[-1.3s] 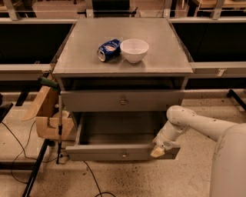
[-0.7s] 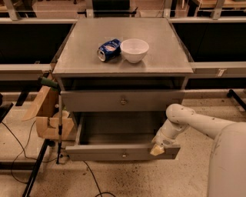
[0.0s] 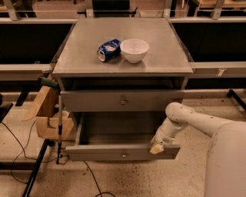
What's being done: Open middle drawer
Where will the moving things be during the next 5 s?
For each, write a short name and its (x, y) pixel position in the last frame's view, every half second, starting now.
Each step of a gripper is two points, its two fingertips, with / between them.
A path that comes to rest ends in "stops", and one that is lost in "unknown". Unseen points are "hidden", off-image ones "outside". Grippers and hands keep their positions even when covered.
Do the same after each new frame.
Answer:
gripper: (151, 154)/(150, 150) (150, 154)/(150, 149) (152, 164)/(150, 147) (154, 174)/(150, 145) (154, 173)/(149, 145) (150, 174)/(143, 145) (148, 174)/(141, 145) (146, 171)/(140, 146) (142, 163)/(140, 148) (141, 159)/(140, 150) (141, 157)/(140, 149)

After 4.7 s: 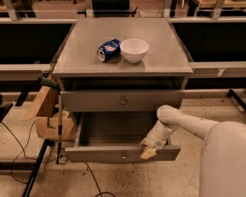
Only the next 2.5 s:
gripper: (141, 158)/(140, 150) (141, 157)/(139, 149) (141, 159)/(139, 148) (143, 163)/(139, 146) (149, 170)/(143, 143) (153, 176)/(148, 141)

